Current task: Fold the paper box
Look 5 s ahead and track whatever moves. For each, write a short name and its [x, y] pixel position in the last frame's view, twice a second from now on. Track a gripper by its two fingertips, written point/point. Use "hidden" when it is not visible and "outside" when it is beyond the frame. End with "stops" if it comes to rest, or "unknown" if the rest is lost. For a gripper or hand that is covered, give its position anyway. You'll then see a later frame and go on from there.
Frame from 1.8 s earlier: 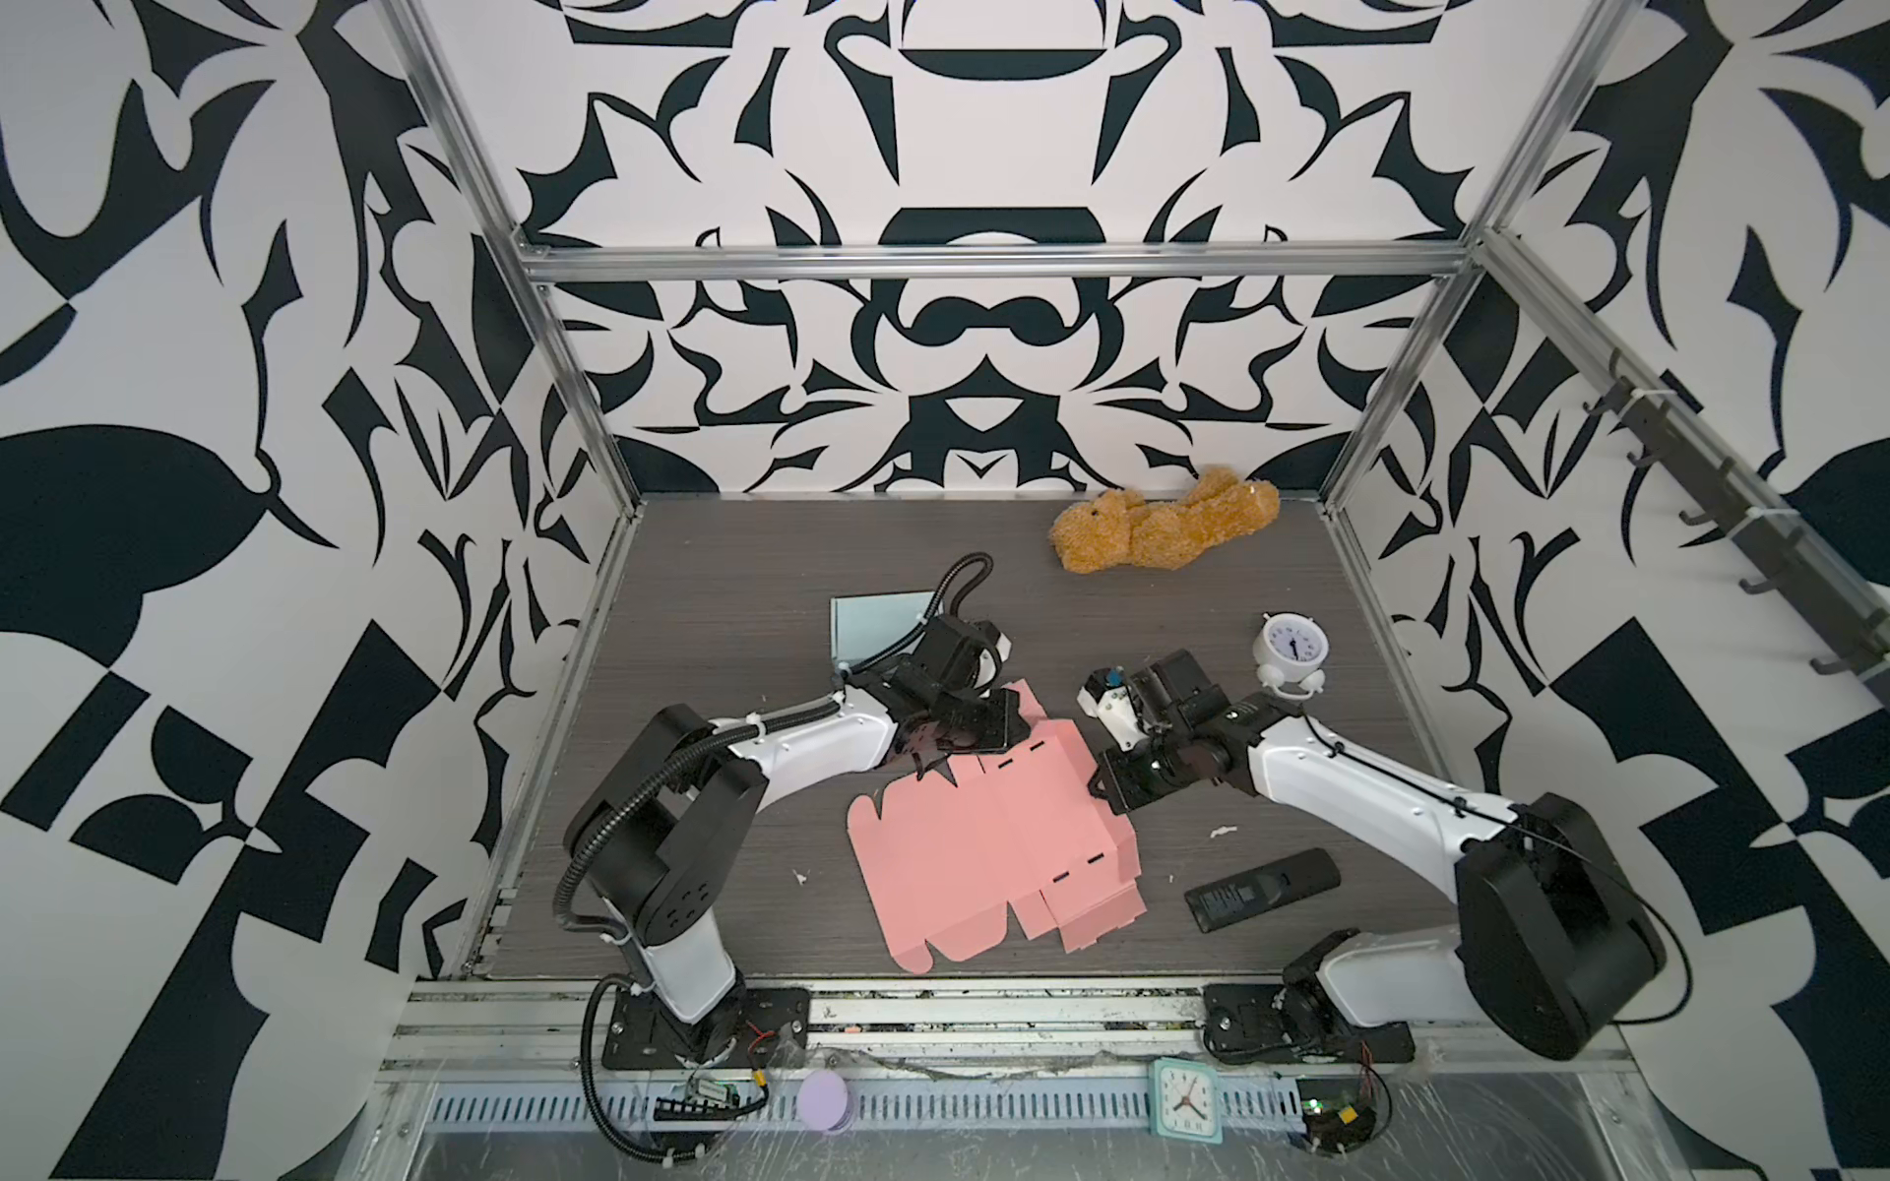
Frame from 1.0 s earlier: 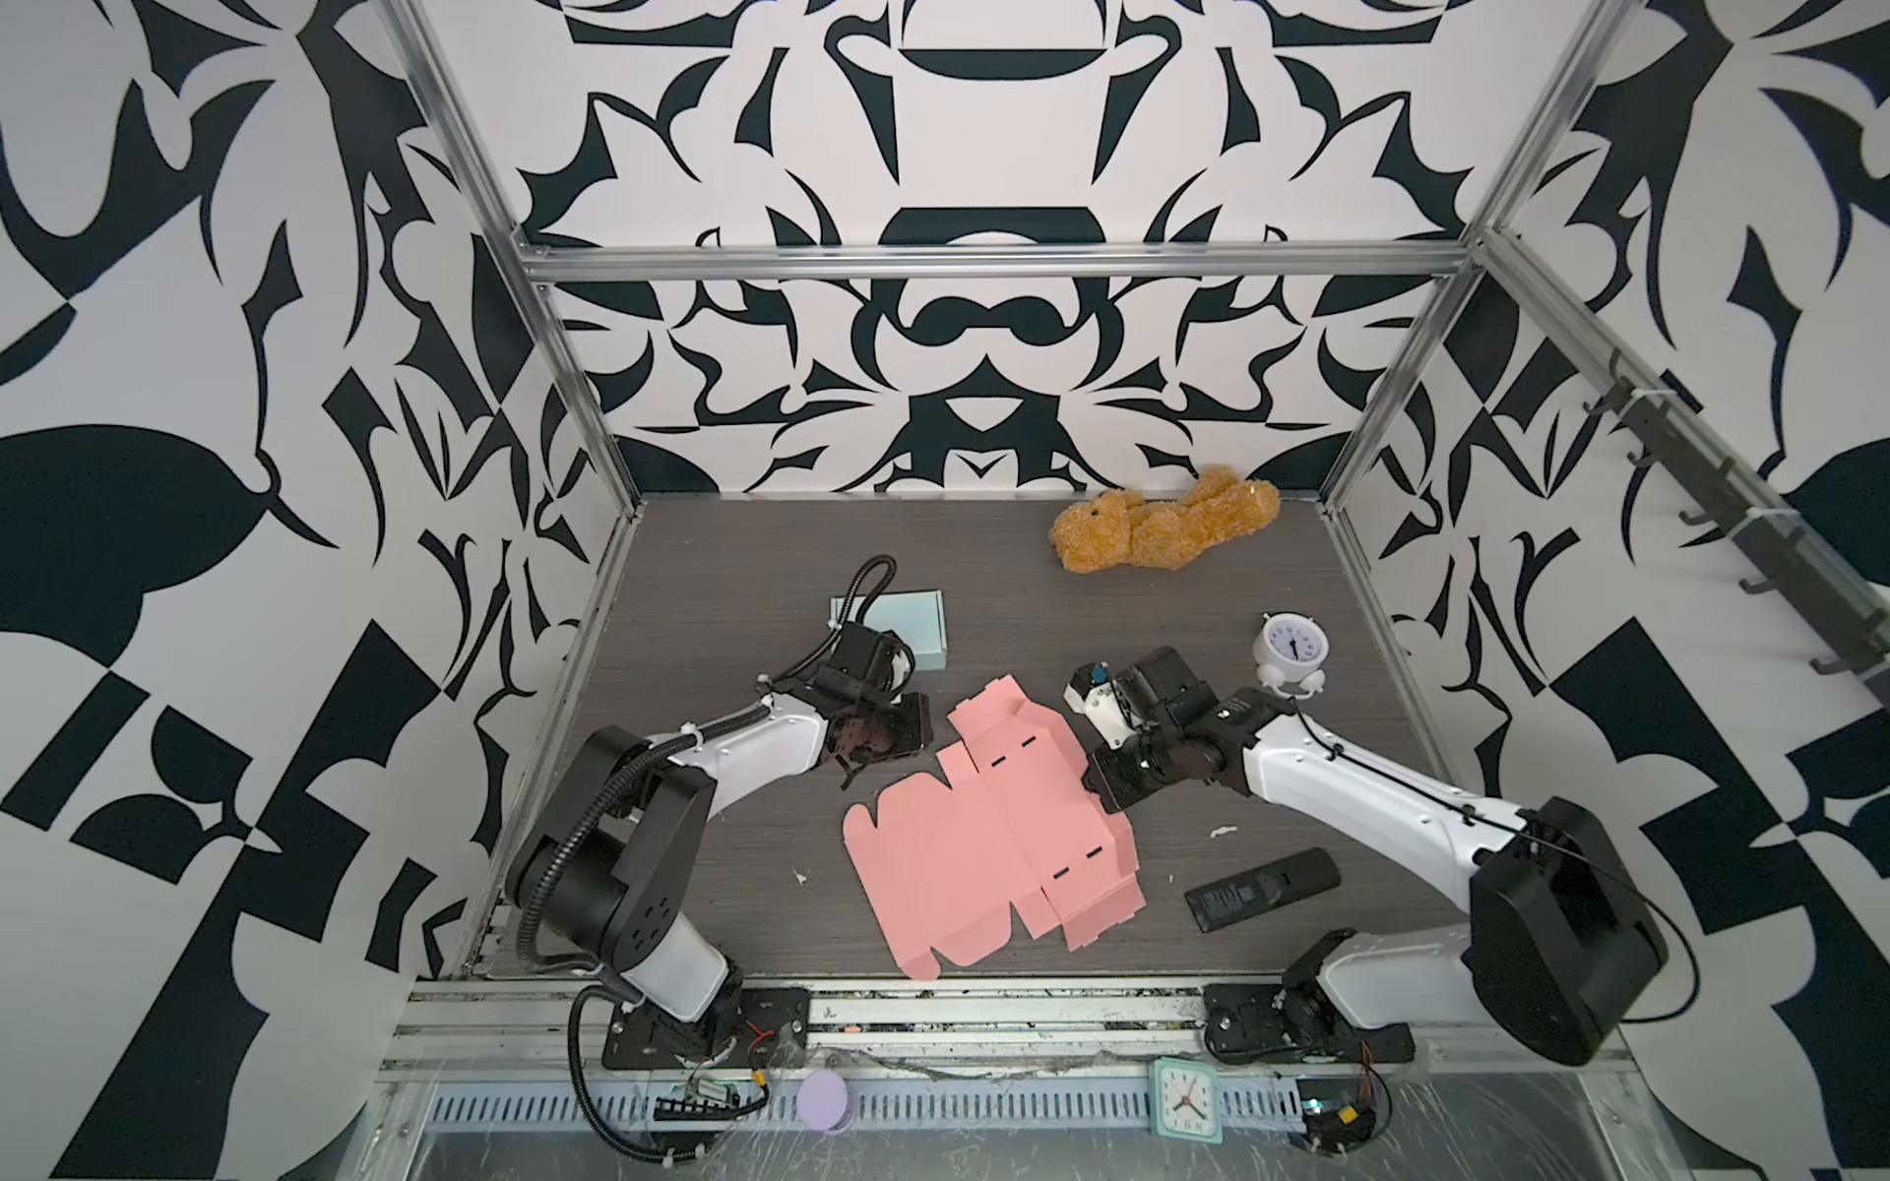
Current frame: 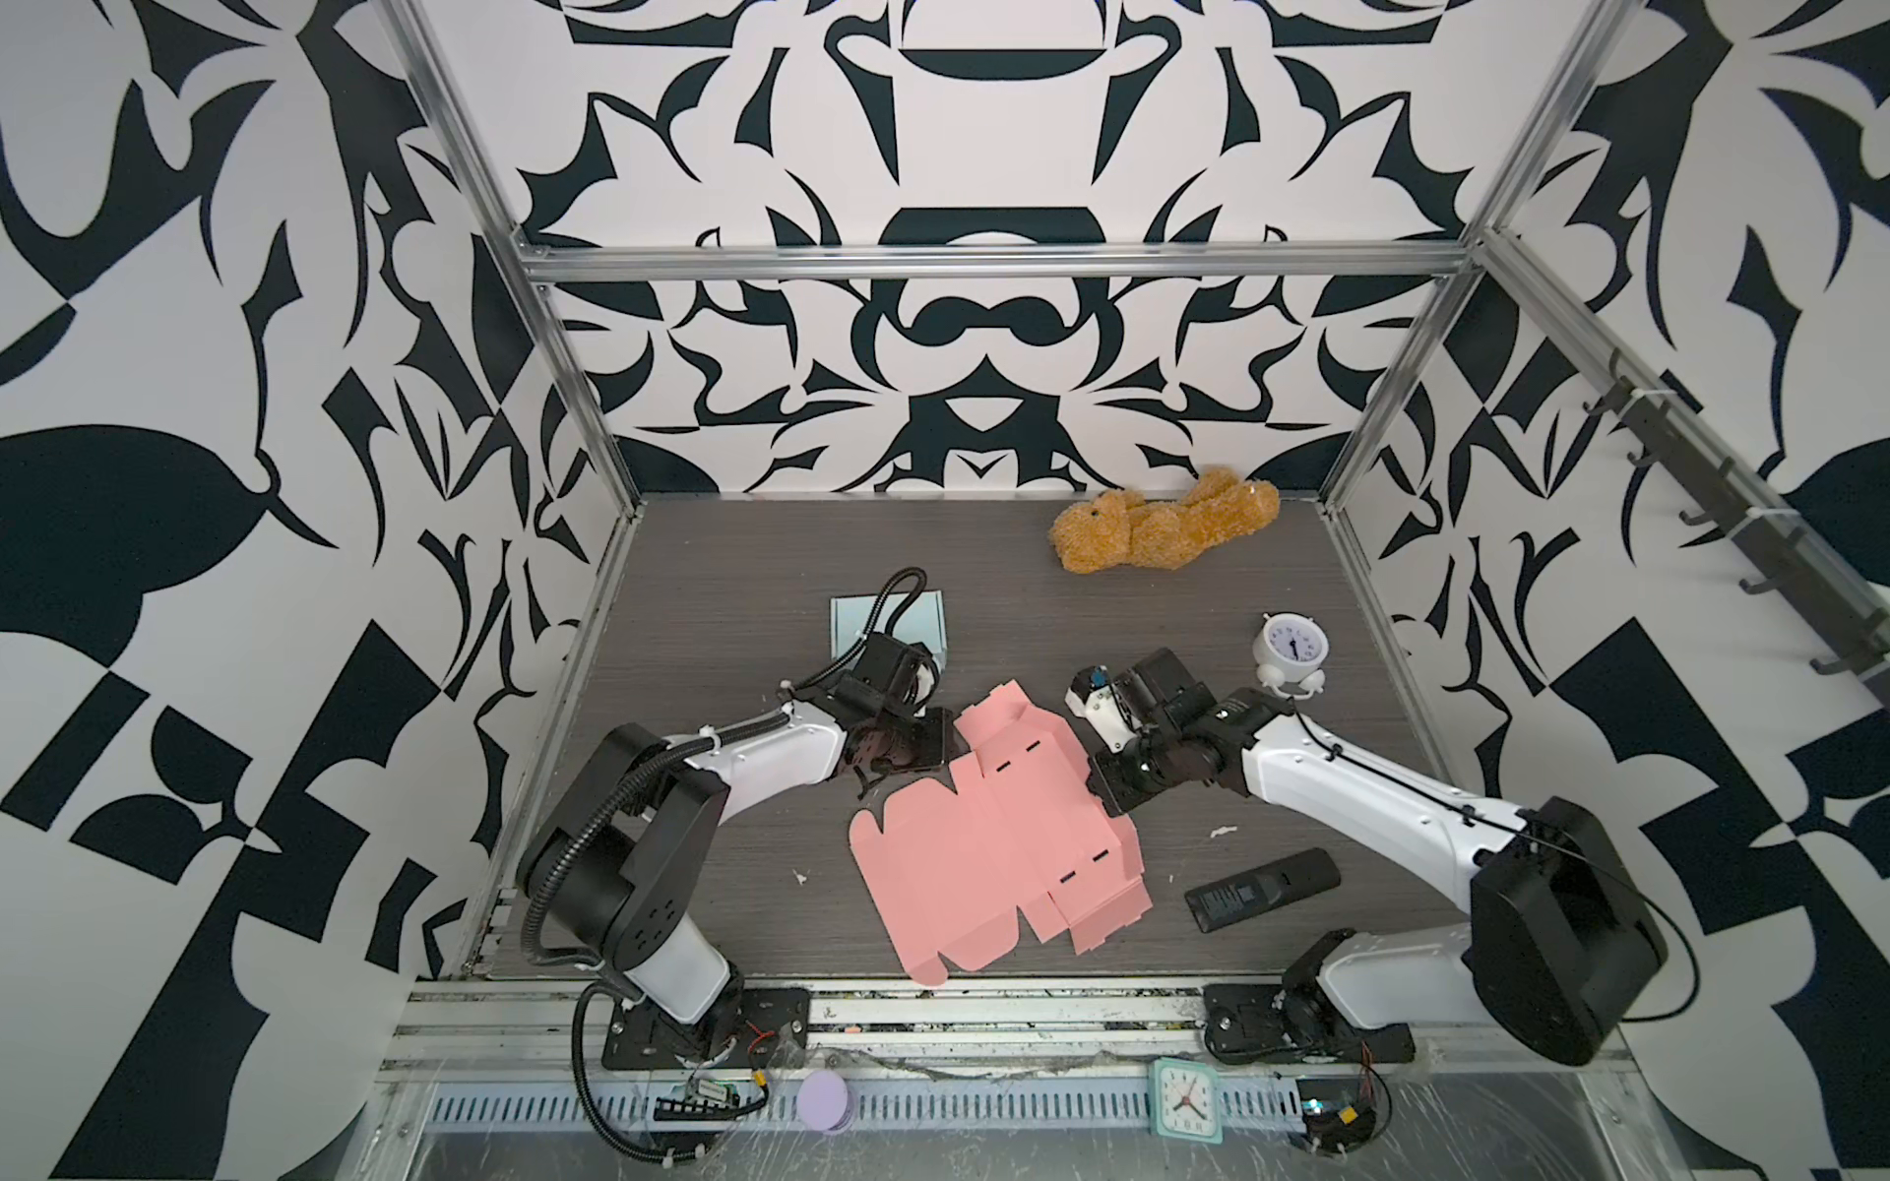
robot's left gripper: [954, 753]/[958, 752] [969, 775]/[973, 775] [951, 770]/[956, 770] [888, 702]/[893, 700] [894, 705]/[900, 702] [906, 709]/[912, 706] [911, 737]/[918, 735] [899, 776]/[913, 771] [894, 792]/[913, 789] [900, 806]/[925, 806] [903, 788]/[931, 792]
robot's right gripper: [1090, 787]/[1091, 786] [1084, 776]/[1086, 775] [1080, 771]/[1080, 770] [1064, 753]/[1065, 752] [1031, 747]/[1031, 745] [1007, 729]/[1007, 728] [998, 727]/[998, 726] [990, 731]/[989, 730] [986, 734]/[986, 733] stops

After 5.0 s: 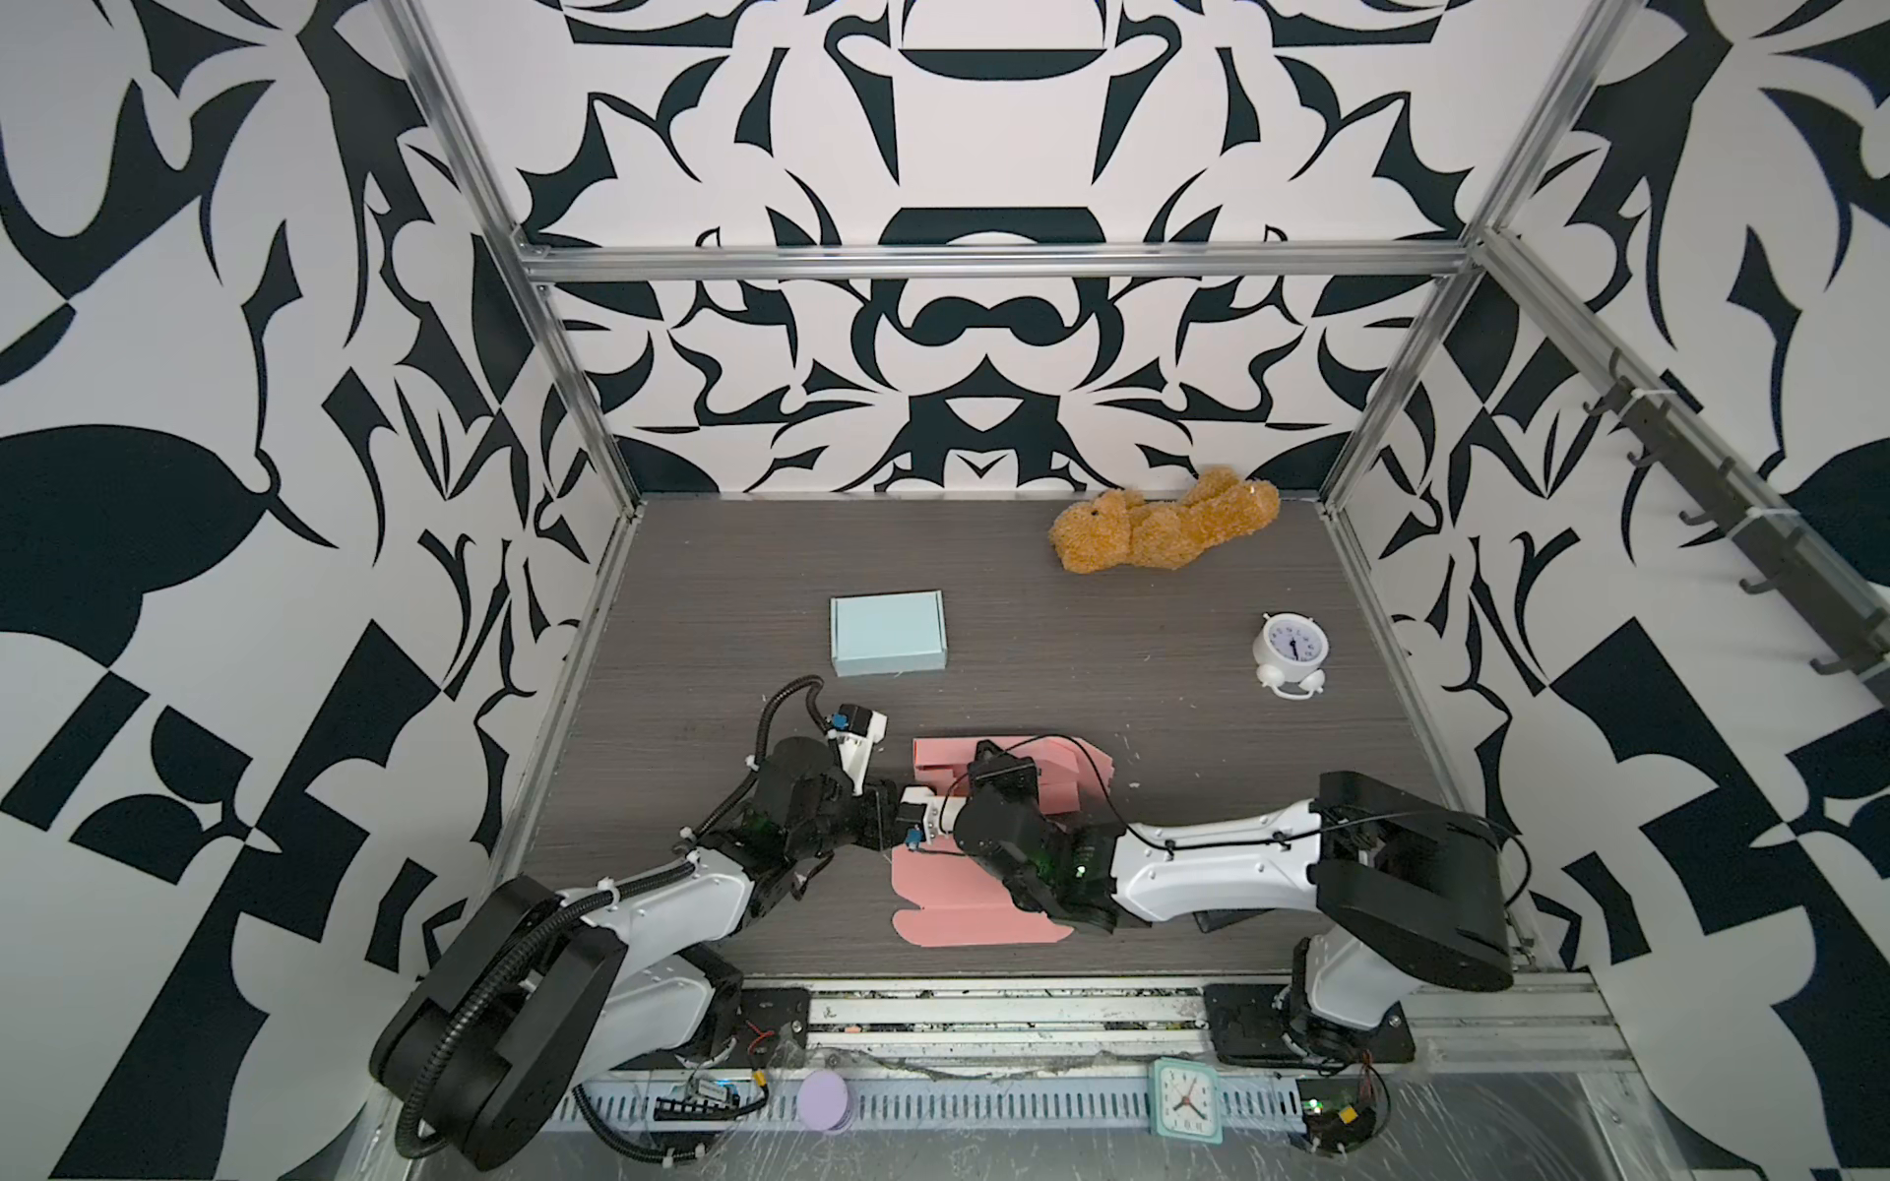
pink paper box: [995, 839] [992, 841] [979, 852] [966, 860] [973, 855] [975, 851] [978, 848] [976, 850] [966, 852] stops
robot's left gripper: [905, 787]/[933, 792] [912, 775]/[935, 783] [913, 772]/[926, 777] [910, 768]/[920, 772] [913, 764]/[923, 769] [927, 754]/[938, 760] [931, 759]/[941, 764] [931, 755]/[942, 761] [926, 753]/[937, 759] [923, 752]/[936, 758] [912, 768]/[928, 776]
robot's right gripper: [982, 746]/[982, 745] [985, 753]/[985, 752] [985, 757]/[985, 755] [976, 784]/[980, 751] [940, 786]/[969, 717] [949, 730]/[990, 700] [959, 741]/[994, 731] [955, 747]/[978, 742] [948, 756]/[968, 754] [947, 766]/[966, 765] [947, 773]/[966, 771]

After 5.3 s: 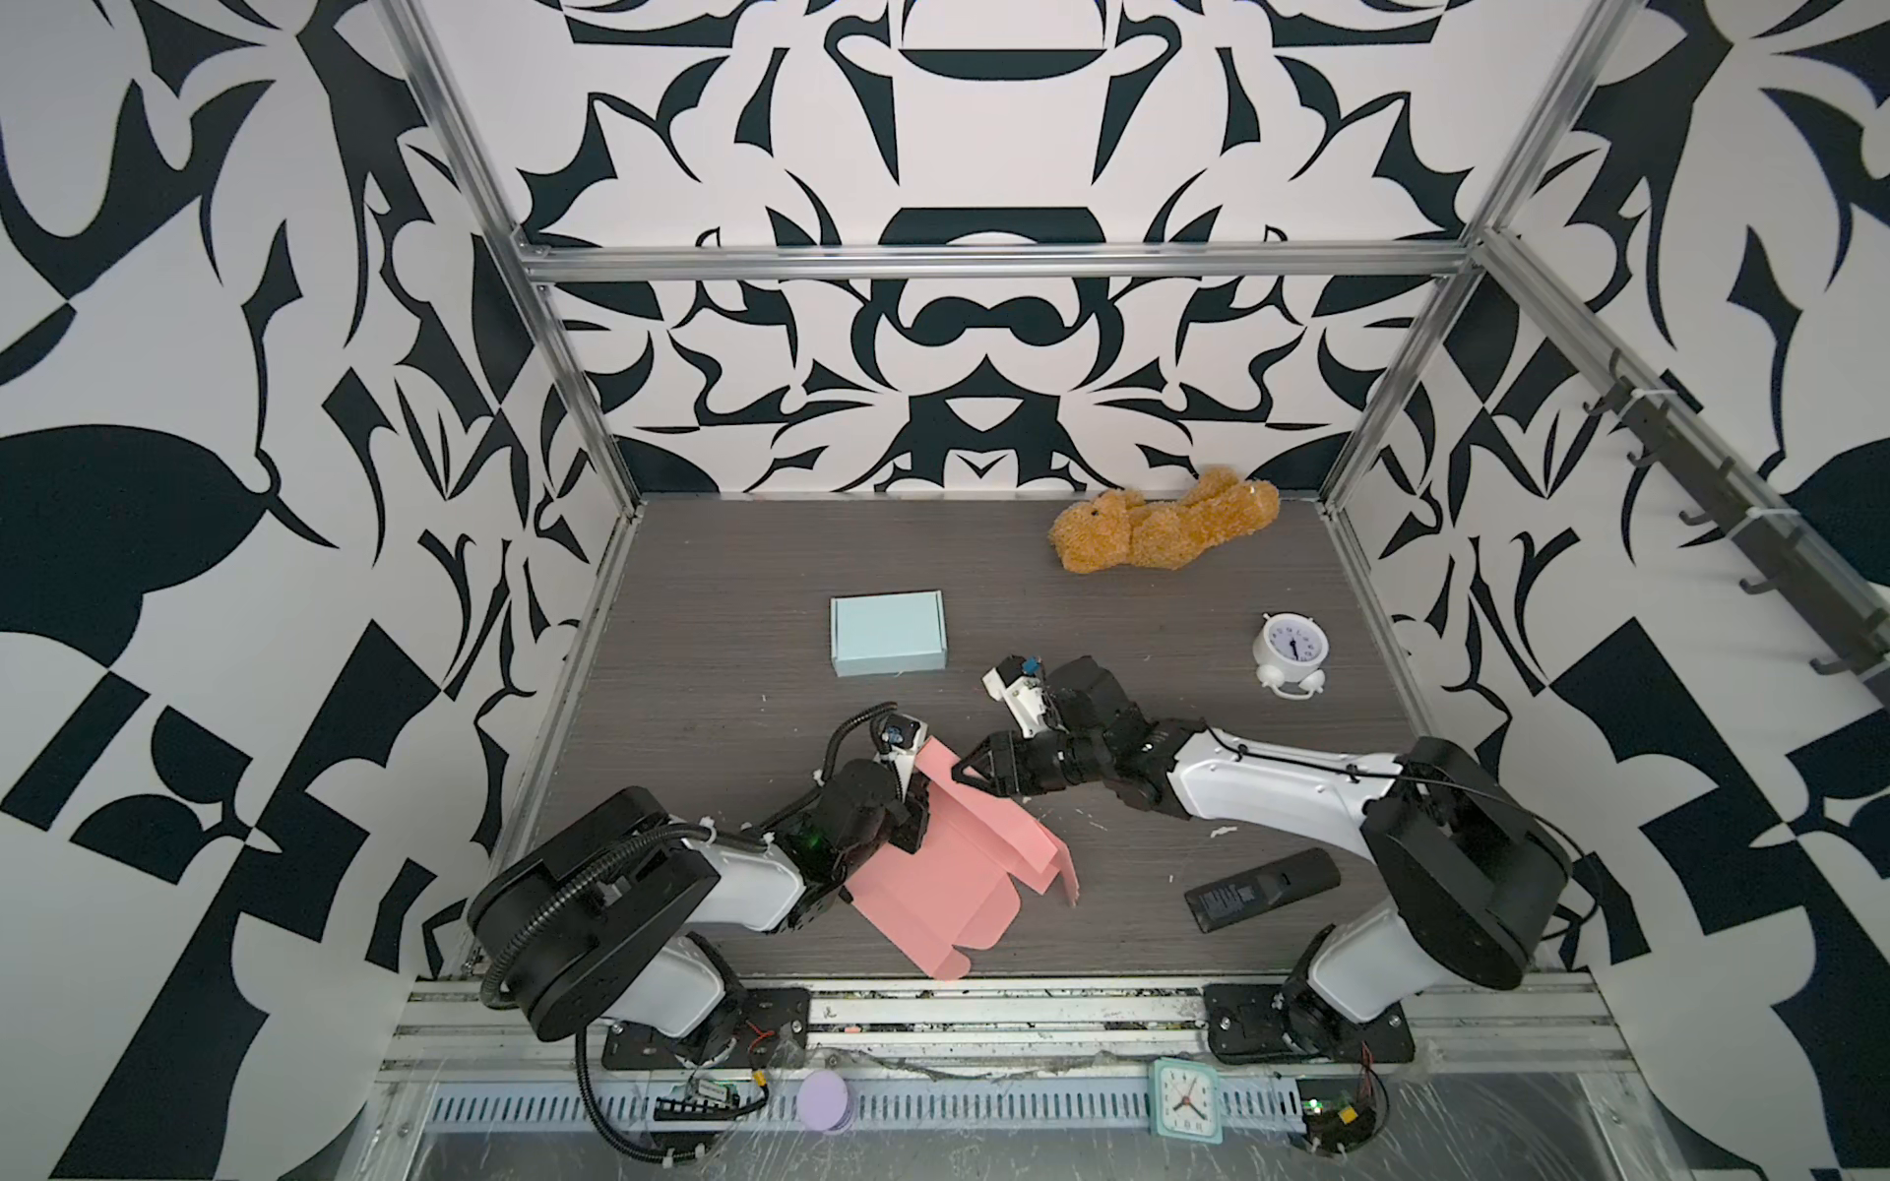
robot's left gripper: [917, 769]/[927, 773] [916, 766]/[929, 772] [918, 758]/[929, 764] [919, 765]/[927, 768] [898, 763]/[905, 764] [888, 766]/[894, 766] stops
robot's right gripper: [953, 775]/[972, 775] [962, 782]/[981, 782] [964, 781]/[984, 781] [977, 777]/[1000, 773] [1027, 744]/[1044, 735] [1054, 750]/[1055, 749] [1044, 761]/[1045, 760] [1033, 763]/[1034, 763] [1023, 765]/[1024, 764] [1004, 762]/[1005, 761] [1025, 755]/[1026, 754]

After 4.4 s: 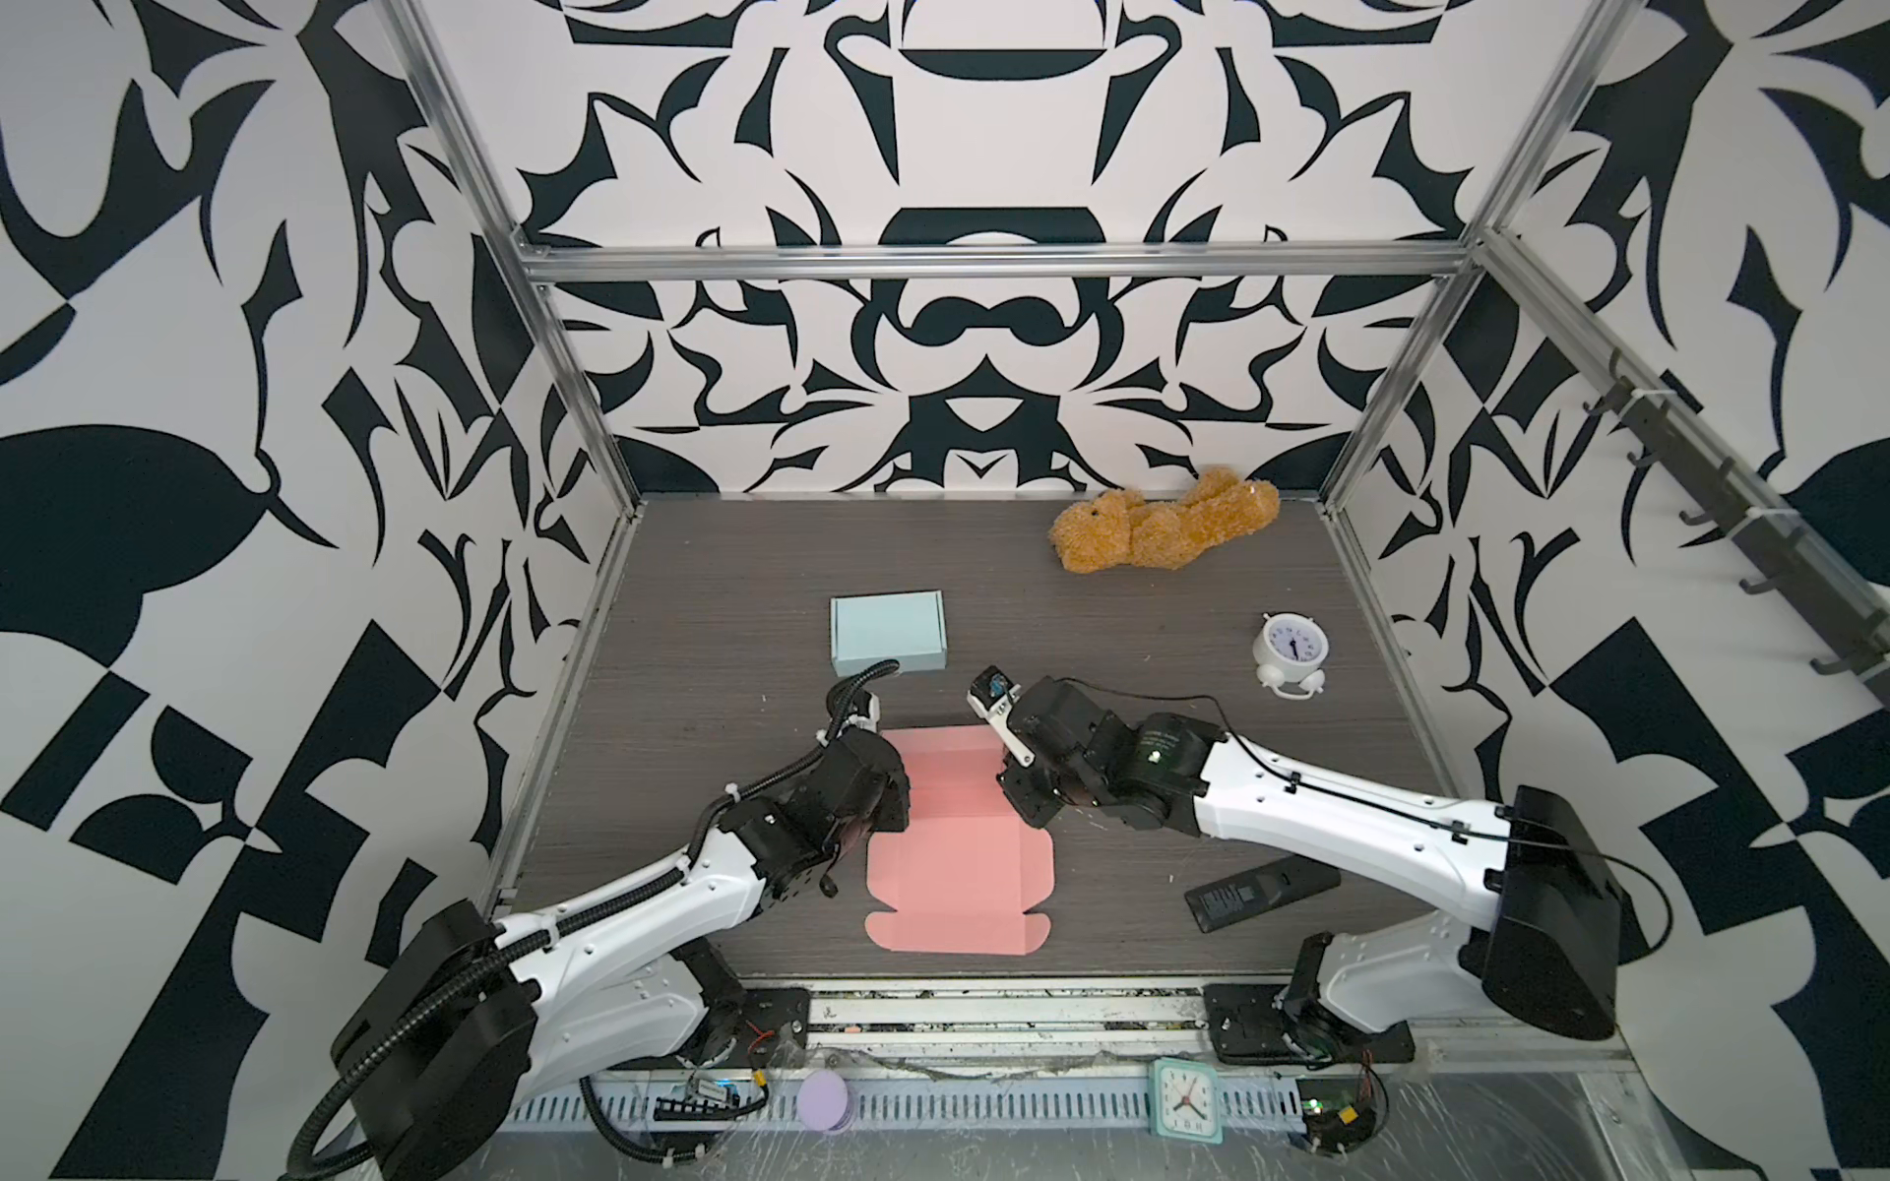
robot's right gripper: [1008, 764]/[1009, 763] [1018, 752]/[1019, 751] [1046, 762]/[1047, 761] [1063, 768]/[1064, 768] [1067, 768]/[1068, 768] [1051, 770]/[1052, 770] [1033, 776]/[1034, 775] [1028, 780]/[1029, 779] [1047, 770]/[1060, 757] [1064, 763]/[1101, 728] [1080, 751]/[1116, 722]

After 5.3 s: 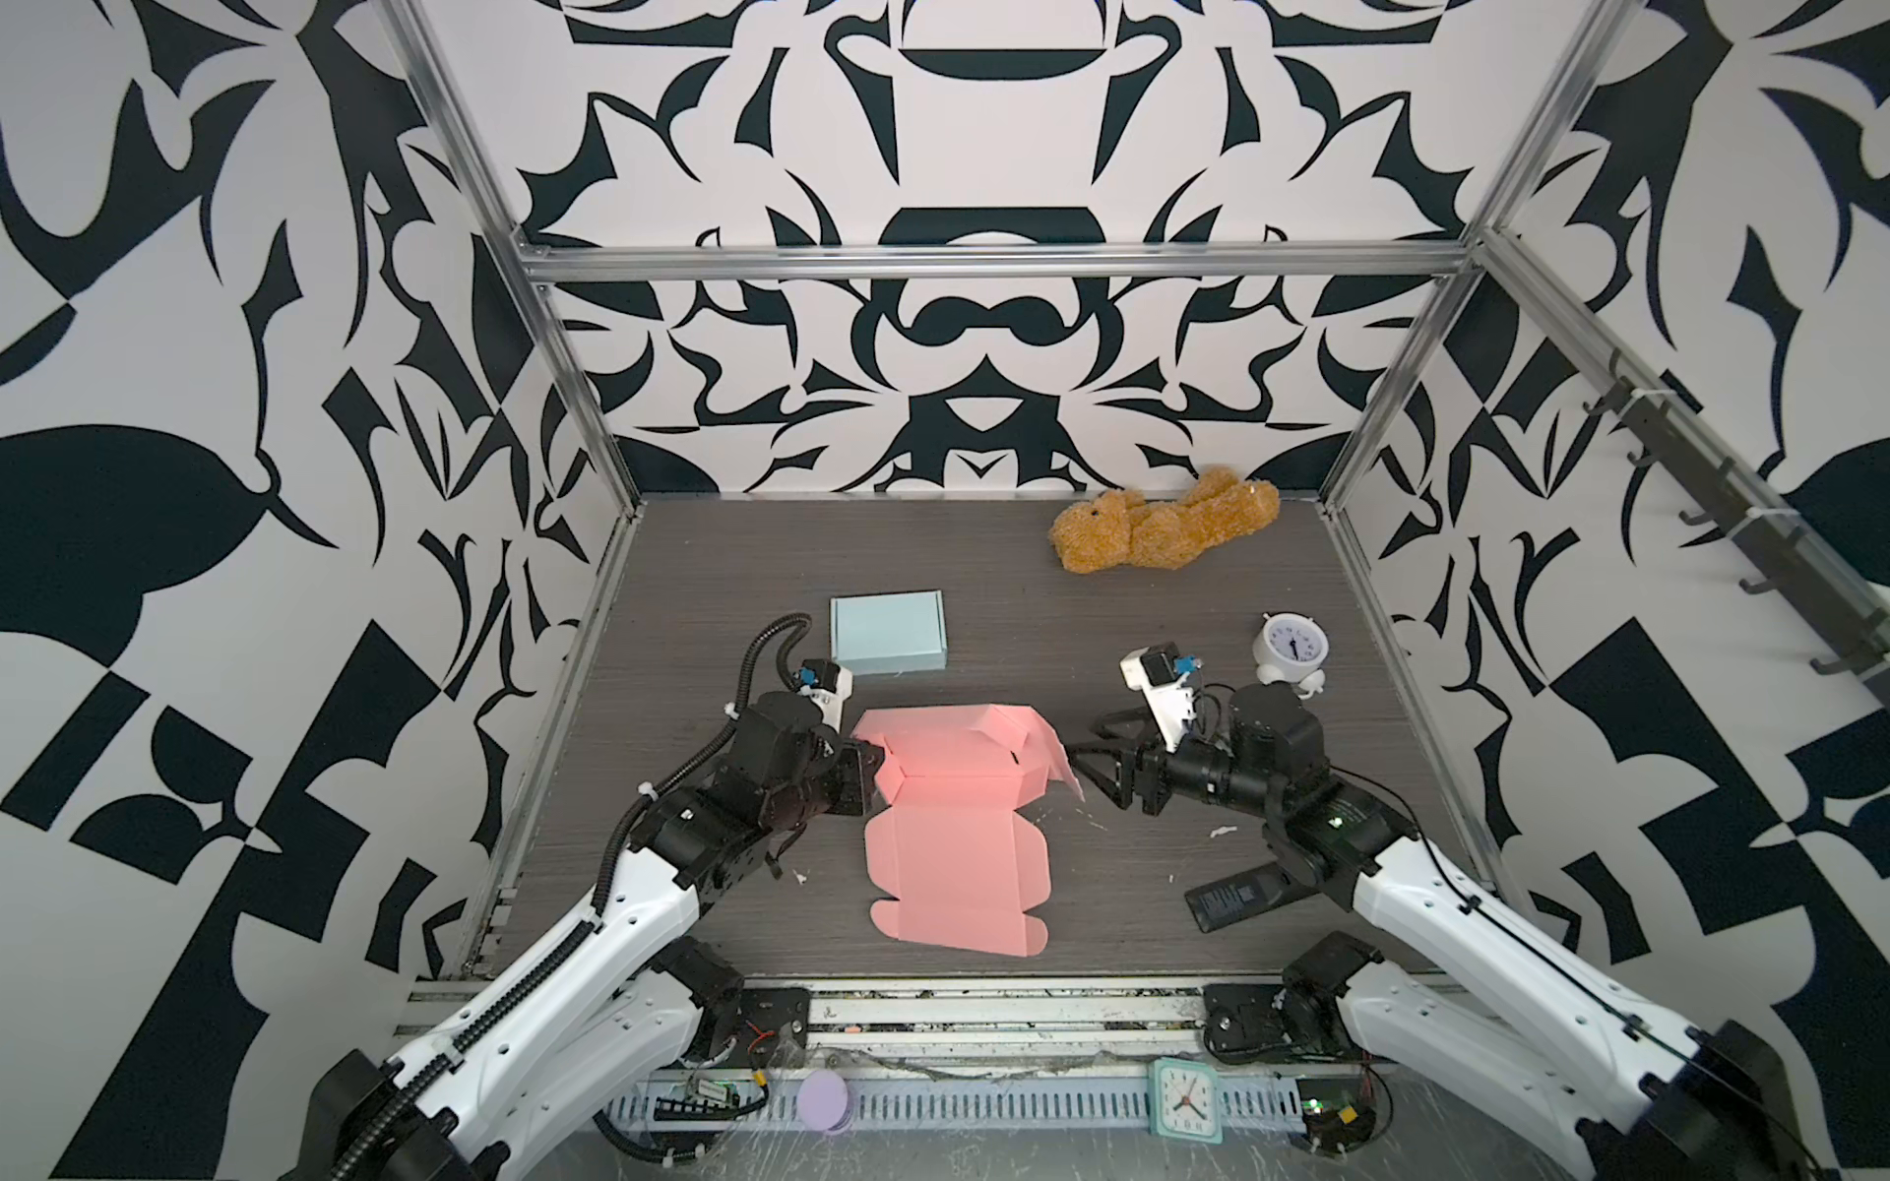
pink paper box: [960, 821] [957, 836] [963, 827] [966, 822] [970, 816] [976, 805] [988, 797] [993, 794] stops
robot's left gripper: [875, 753]/[881, 753] [885, 759]/[890, 759] [888, 757]/[893, 758] [889, 761]/[893, 761] [886, 756]/[891, 756] [891, 749]/[896, 748] [903, 747]/[907, 746] [909, 744]/[914, 744] stops
robot's right gripper: [1064, 751]/[1089, 726] [1046, 774]/[1058, 747] [1033, 789]/[1045, 763] [1008, 773]/[1024, 751] [990, 755]/[1009, 736] [992, 732]/[1013, 714] [1002, 723]/[1025, 702] [1010, 714]/[1030, 694] [1017, 705]/[1031, 691] stops

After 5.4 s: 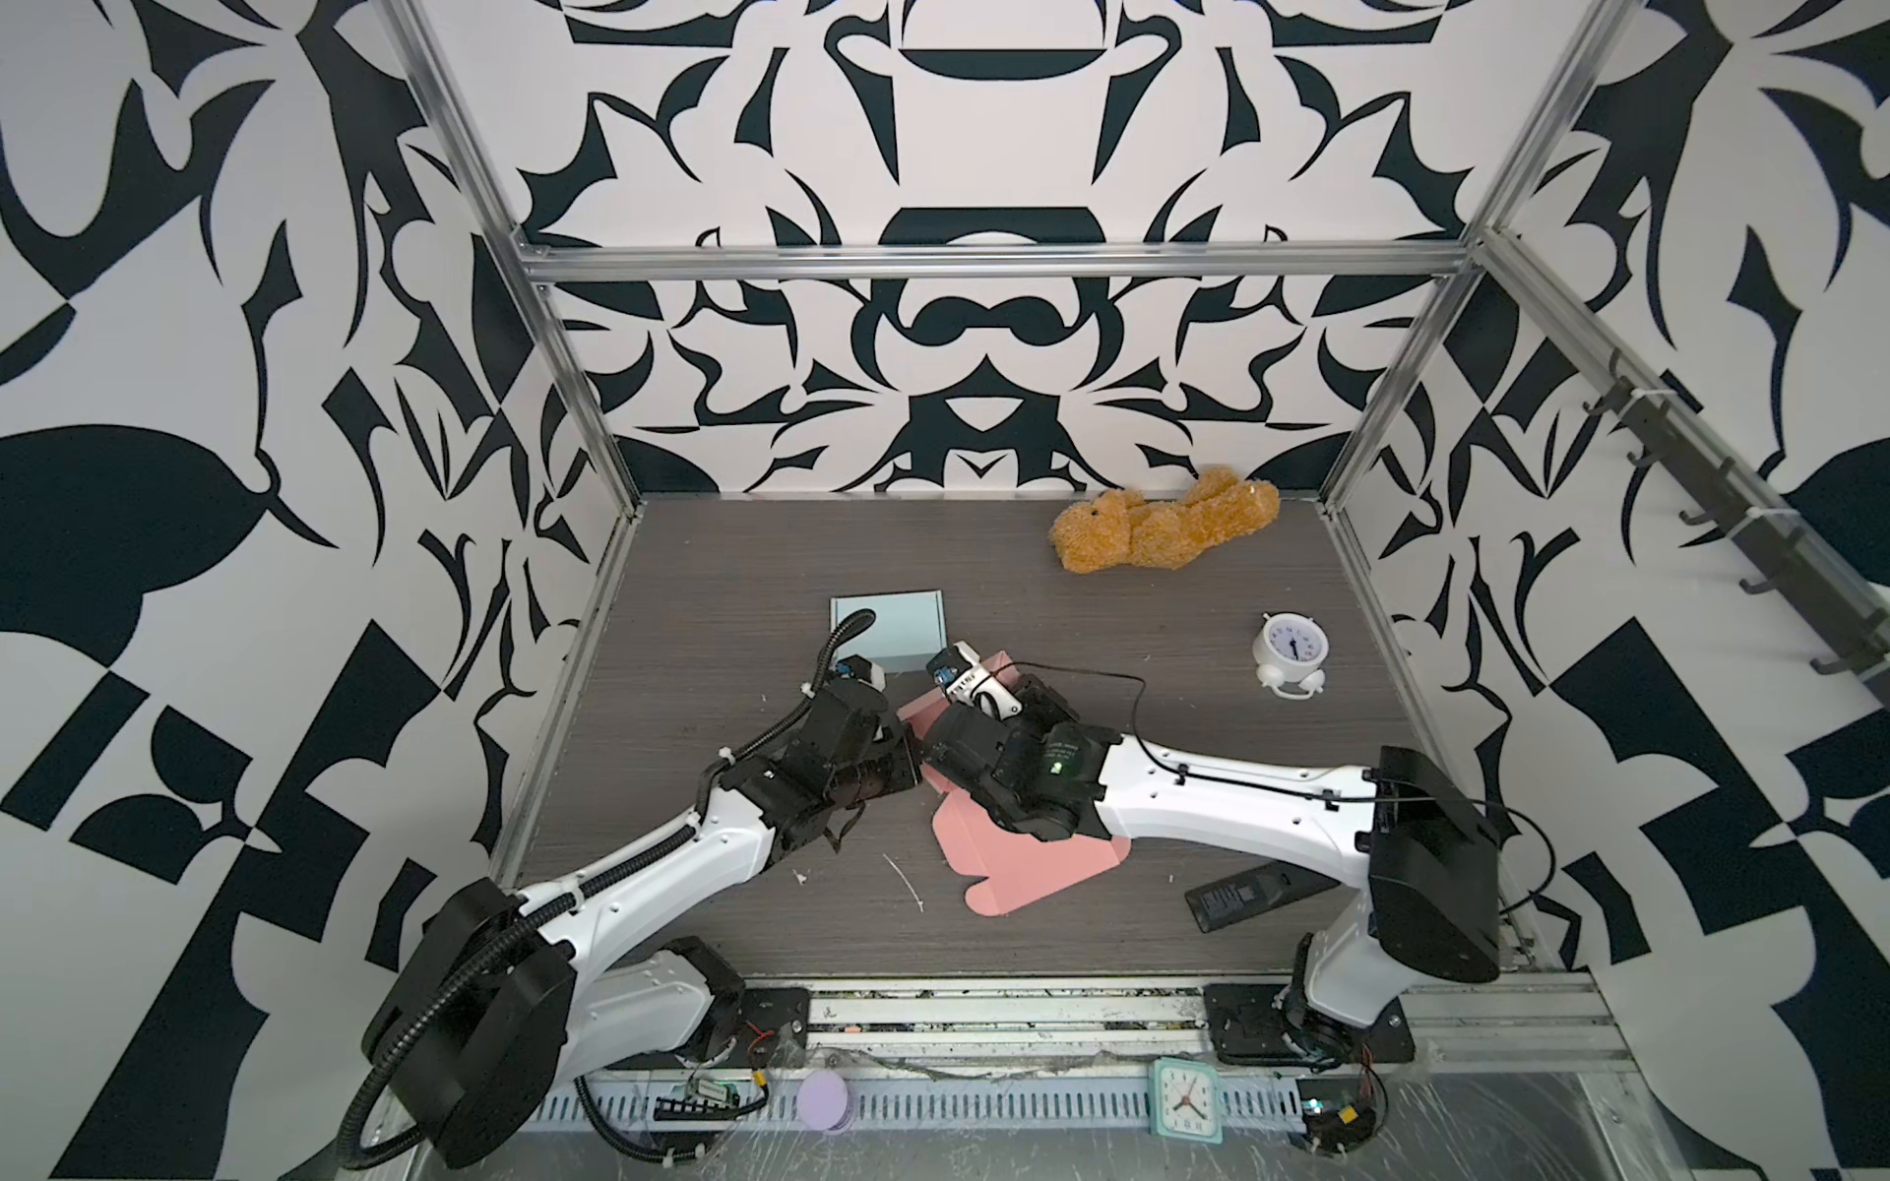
pink paper box: [1007, 788] [1001, 791] [989, 806] [977, 821] stops
robot's left gripper: [919, 749]/[923, 748] [916, 745]/[921, 744] [912, 729]/[916, 729] [935, 724]/[944, 728] [951, 741]/[960, 747] [955, 746]/[964, 752] [950, 741]/[968, 751] [938, 757]/[963, 770] [926, 774]/[954, 786] [906, 793]/[940, 798] [893, 804]/[934, 807]
robot's right gripper: [1021, 684]/[1024, 681] [1009, 707]/[1028, 687] [986, 728]/[1033, 686] [999, 700]/[1044, 669] [986, 736]/[1025, 713] [991, 760]/[1029, 742] [994, 765]/[1035, 746] [997, 779]/[1040, 752] [999, 777]/[1038, 751] [1003, 765]/[1039, 743] [1007, 753]/[1042, 734]

